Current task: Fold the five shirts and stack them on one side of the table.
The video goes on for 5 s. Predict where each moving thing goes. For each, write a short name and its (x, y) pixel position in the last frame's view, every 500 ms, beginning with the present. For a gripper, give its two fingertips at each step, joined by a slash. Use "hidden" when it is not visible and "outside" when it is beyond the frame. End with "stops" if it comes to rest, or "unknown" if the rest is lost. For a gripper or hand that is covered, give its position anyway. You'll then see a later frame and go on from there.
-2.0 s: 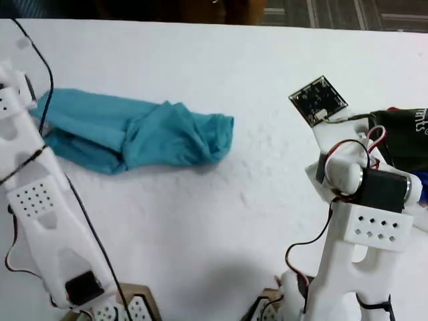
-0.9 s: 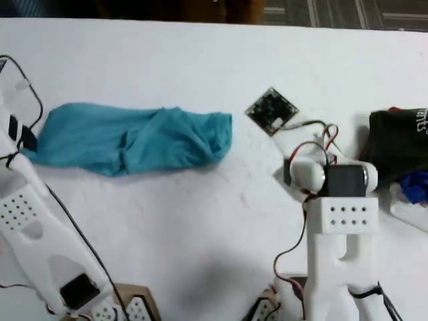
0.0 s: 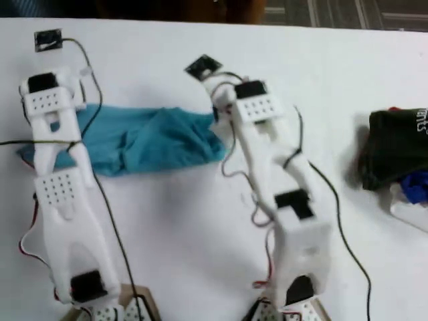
teal shirt: (131, 138) (131, 138) (132, 138) (132, 138) (132, 138) (132, 138) (133, 137) (135, 136) (139, 136) (142, 136) (150, 136)
left gripper: (76, 124)/(68, 127) (76, 129)/(69, 132) (71, 128)/(65, 131) (58, 125)/(51, 129) (62, 125)/(55, 129) (71, 126)/(63, 130) (76, 125)/(67, 130) (66, 117)/(54, 130) (61, 133)/(46, 144) (66, 147)/(53, 154) (79, 140)/(70, 146)
right gripper: (228, 139)/(222, 144) (226, 137)/(220, 143) (241, 137)/(235, 142) (243, 130)/(237, 135) (235, 131)/(229, 136) (226, 135)/(220, 140) (220, 137)/(214, 143) (225, 135)/(219, 141) (244, 124)/(238, 130) (261, 114)/(255, 120) (279, 110)/(273, 116)

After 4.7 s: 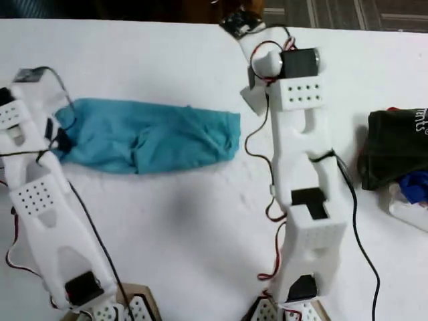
teal shirt: (143, 136) (154, 135) (165, 135) (179, 136) (193, 137) (197, 139) stops
left gripper: (69, 148)/(58, 154) (87, 134)/(79, 140) (104, 120)/(99, 125) (165, 116)/(159, 119) (218, 136)/(212, 136) (207, 120)/(191, 120) (137, 106)/(121, 108) (150, 120)/(138, 122) (156, 127)/(145, 128) stops
right gripper: (265, 112)/(259, 118) (289, 108)/(283, 114) (312, 104)/(306, 110) (336, 106)/(330, 112) (345, 107)/(339, 113) (344, 108)/(338, 114) (281, 121)/(275, 127) (229, 122)/(223, 128) (226, 129)/(220, 134) (234, 138)/(228, 144) (230, 146)/(224, 152)

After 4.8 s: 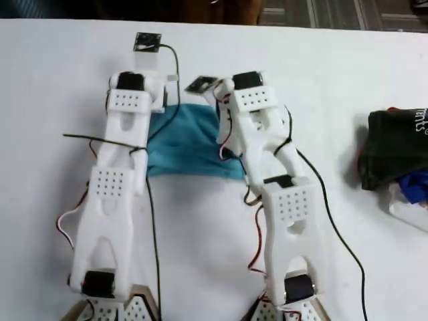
teal shirt: (200, 140) (199, 140) (199, 140) (198, 141) (198, 143) (200, 144) (202, 145) (205, 143) (209, 140) (212, 138) (212, 138)
left gripper: (156, 127)/(146, 128) (155, 127)/(144, 128) (153, 126)/(143, 128) (148, 124)/(139, 126) (147, 124)/(138, 126) (147, 124)/(138, 126) (147, 124)/(138, 126) (147, 124)/(138, 126) (147, 124)/(138, 126) (139, 125)/(130, 127) (100, 131)/(91, 134)
right gripper: (231, 150)/(225, 157) (227, 139)/(221, 145) (222, 127)/(216, 133) (220, 141)/(214, 146) (231, 162)/(225, 168) (239, 149)/(233, 155) (246, 127)/(240, 133) (252, 117)/(246, 123) (258, 111)/(252, 116) (251, 110)/(245, 115) (196, 133)/(190, 138)

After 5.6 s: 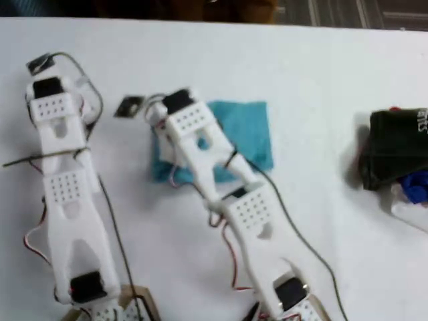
teal shirt: (211, 141) (211, 142) (213, 142) (213, 142) (212, 142) (213, 142) (217, 134) (222, 130) (216, 133) stops
right gripper: (183, 163)/(177, 169) (183, 149)/(177, 154) (243, 132)/(237, 139) (267, 149)/(257, 158) (267, 151)/(248, 161) (260, 156)/(249, 160) (269, 136)/(262, 139) (274, 125)/(268, 128) (257, 128)/(250, 132) (272, 123)/(262, 128) (236, 123)/(227, 127)

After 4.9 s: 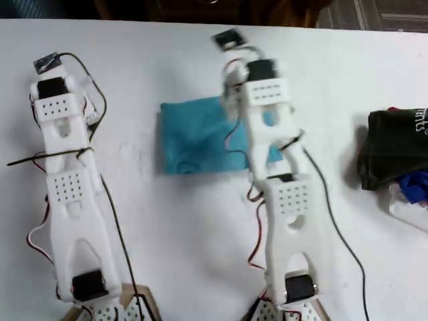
teal shirt: (220, 132) (215, 130) (205, 132) (207, 132) (202, 133) (195, 134) (195, 135) (195, 135) (195, 135) (196, 134) (198, 132)
right gripper: (241, 120)/(233, 125) (212, 132)/(205, 137) (195, 137)/(188, 142) (202, 117)/(196, 122) (180, 132)/(174, 137) (168, 138)/(162, 142) (226, 121)/(220, 126) (252, 127)/(242, 133) (246, 135)/(233, 142) (240, 143)/(232, 147) (244, 137)/(238, 141)

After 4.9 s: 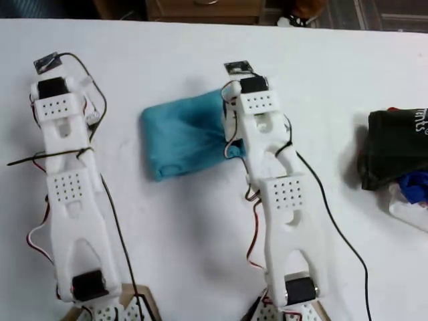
right gripper: (242, 140)/(235, 144) (253, 125)/(247, 128) (251, 122)/(245, 125) (254, 122)/(246, 127) (246, 127)/(237, 133) (197, 147)/(190, 153) (183, 152)/(176, 157) (192, 134)/(185, 140) (197, 118)/(191, 123) (199, 119)/(193, 124) (217, 123)/(210, 129)

